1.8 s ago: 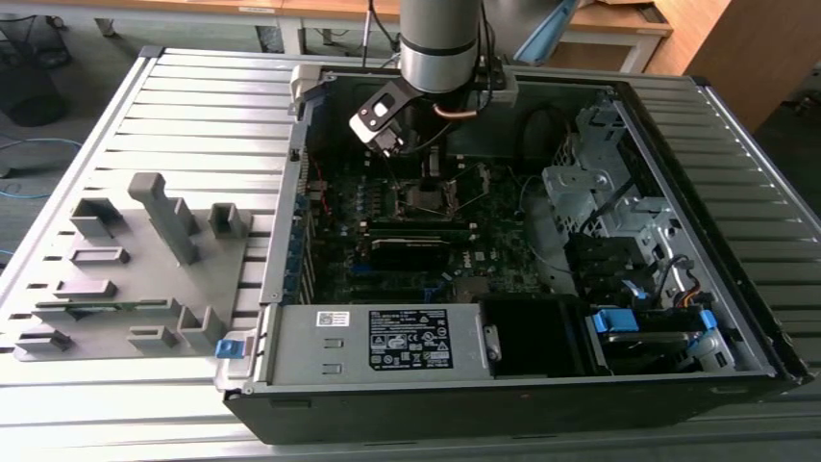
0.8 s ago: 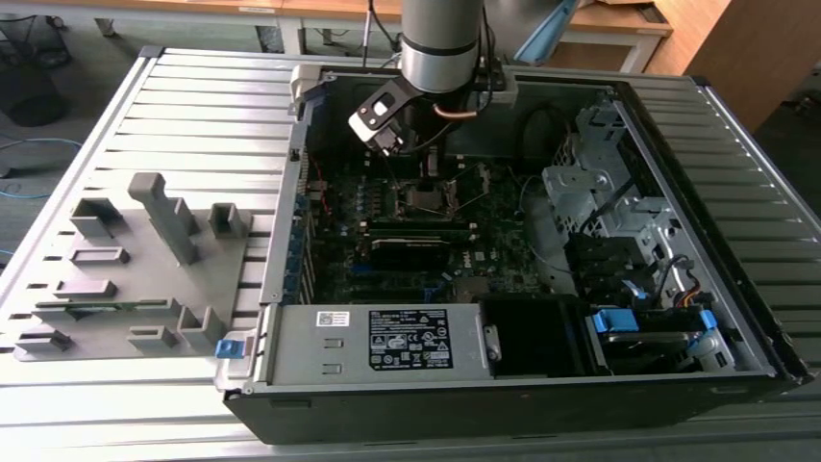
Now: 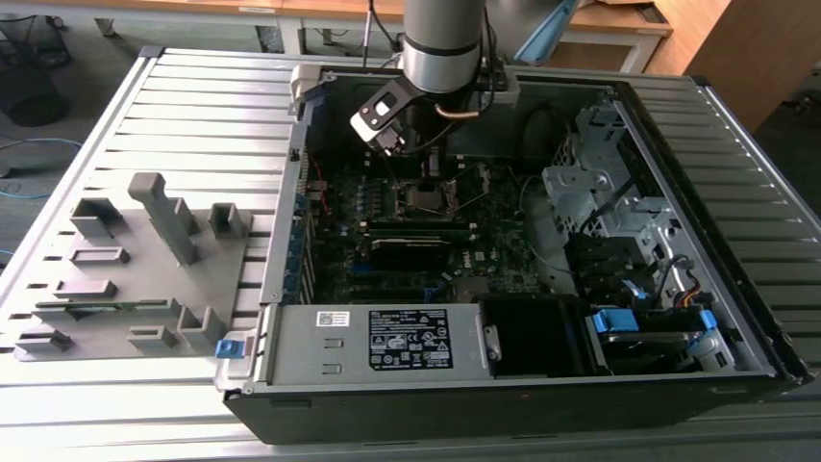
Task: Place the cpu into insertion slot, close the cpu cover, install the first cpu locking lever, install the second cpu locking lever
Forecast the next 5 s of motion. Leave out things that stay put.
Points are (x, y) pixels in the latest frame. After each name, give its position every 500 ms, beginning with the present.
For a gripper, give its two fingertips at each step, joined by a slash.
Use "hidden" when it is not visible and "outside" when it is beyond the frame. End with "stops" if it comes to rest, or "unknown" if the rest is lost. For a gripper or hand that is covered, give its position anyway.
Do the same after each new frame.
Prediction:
gripper: (428, 194)/(428, 194) (428, 194)/(428, 193) (428, 193)/(428, 193) (428, 193)/(428, 192) (428, 192)/(428, 192) (428, 192)/(428, 192) (428, 192)/(428, 192) (428, 190)/(428, 189) (429, 186)/(429, 186) (430, 182)/(430, 182) (430, 177)/(430, 177)

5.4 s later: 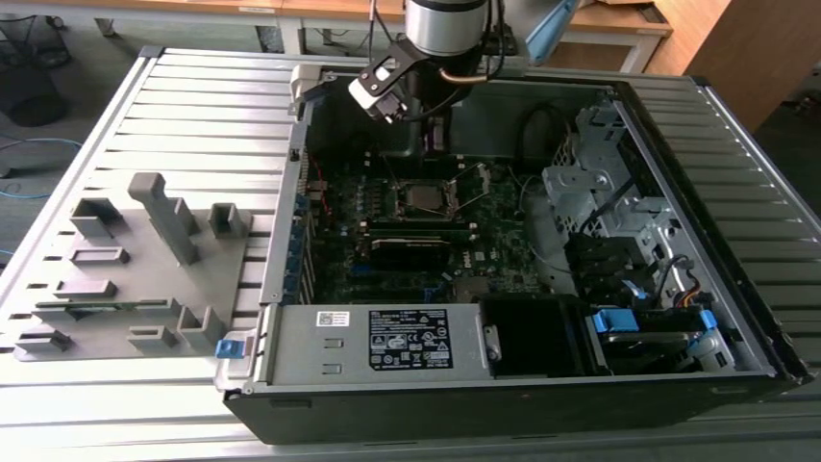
gripper: (431, 174)/(431, 173) (431, 172)/(431, 172) (431, 172)/(431, 172) (431, 171)/(431, 171) (431, 171)/(431, 171) (433, 171)/(433, 171) (435, 171)/(435, 171) (439, 171)/(439, 171) (444, 171)/(444, 171) (450, 172)/(450, 171) (453, 172)/(453, 171)

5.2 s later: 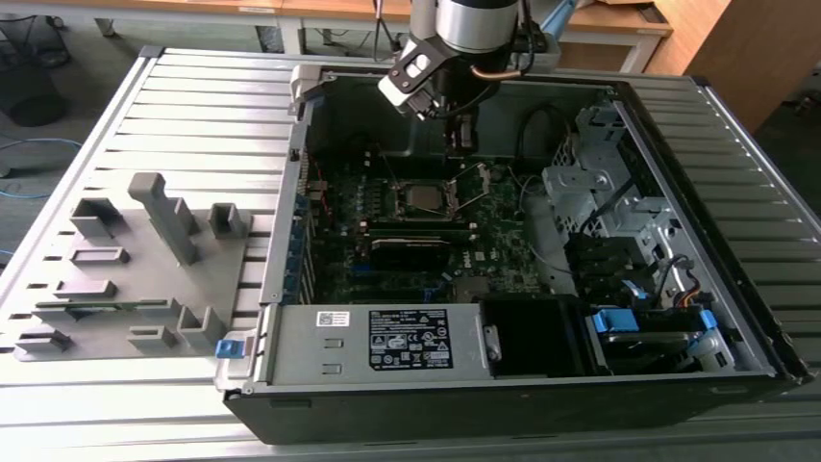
gripper: (453, 172)/(453, 171) (454, 172)/(454, 171) (454, 172)/(454, 171) (456, 172)/(456, 171) (456, 172)/(456, 171) (456, 172)/(456, 171) (457, 172)/(457, 171) (462, 172)/(462, 171) (468, 172)/(468, 172) stops

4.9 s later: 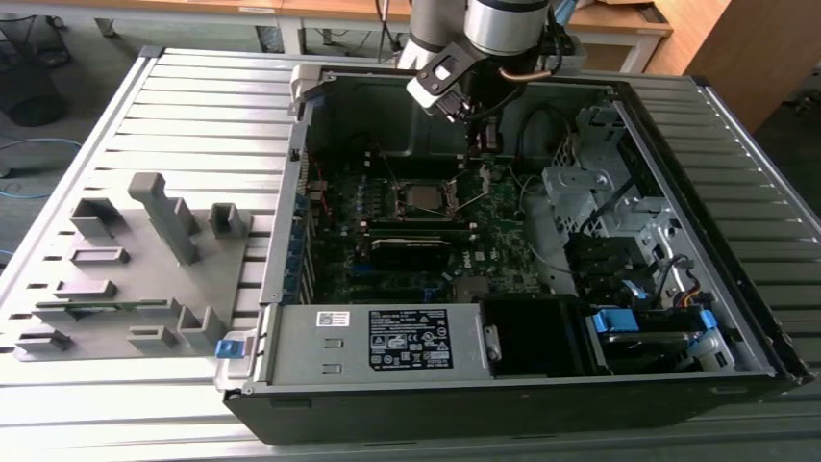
gripper: (473, 172)/(473, 172) (473, 172)/(473, 172) (477, 172)/(477, 172) (484, 172)/(484, 172) (493, 173)/(493, 172) (502, 173)/(502, 172) (505, 174)/(505, 173) (504, 178)/(504, 178) (503, 182)/(503, 182) stops

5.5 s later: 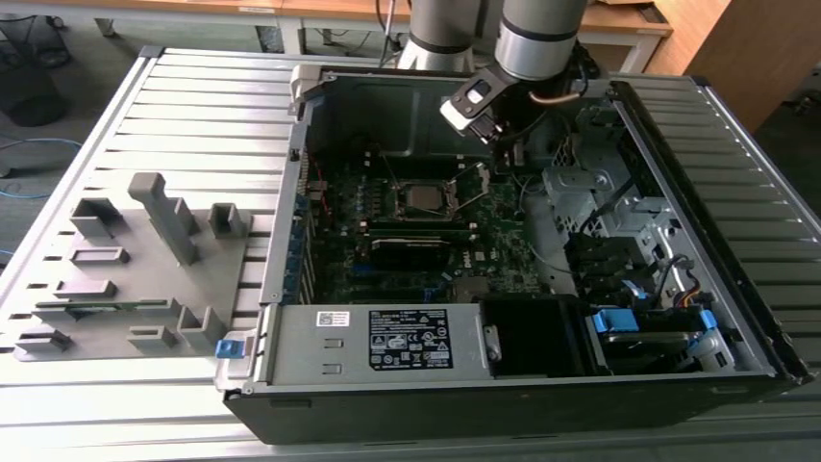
metal CPU socket cover: (470, 187) (467, 186) (465, 185) (464, 184) (464, 184) (463, 183) (461, 183) (459, 183) (457, 182) stops
gripper: (497, 185)/(497, 184) (493, 185)/(493, 185) (489, 186)/(489, 186) (487, 186)/(487, 186) (486, 186)/(486, 186) (485, 187)/(485, 186) (485, 187)/(485, 186) (482, 187)/(481, 186) (474, 186)/(474, 186) (469, 186)/(469, 186) (465, 186)/(465, 186)

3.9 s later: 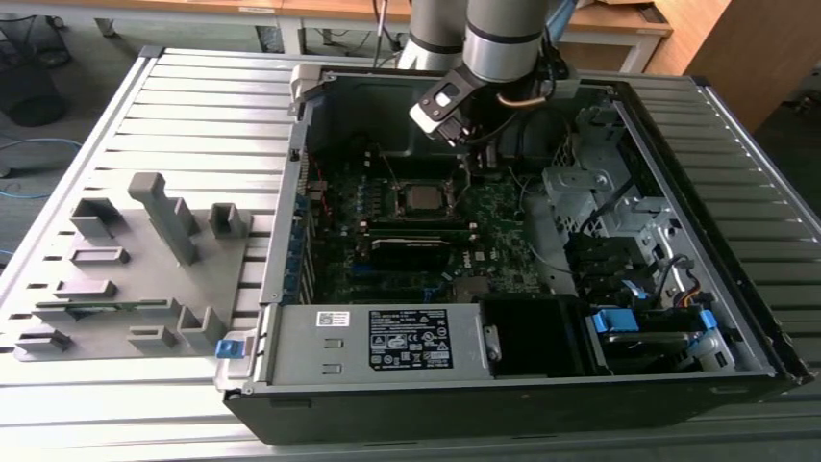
metal CPU socket cover: (458, 182) (455, 181) (453, 181) (450, 181) (423, 196) stops
gripper: (476, 187)/(476, 186) (470, 186)/(470, 186) (466, 186)/(466, 186) (463, 186)/(463, 186) (462, 186)/(462, 186) (462, 186)/(462, 186) (462, 186)/(462, 186) stops

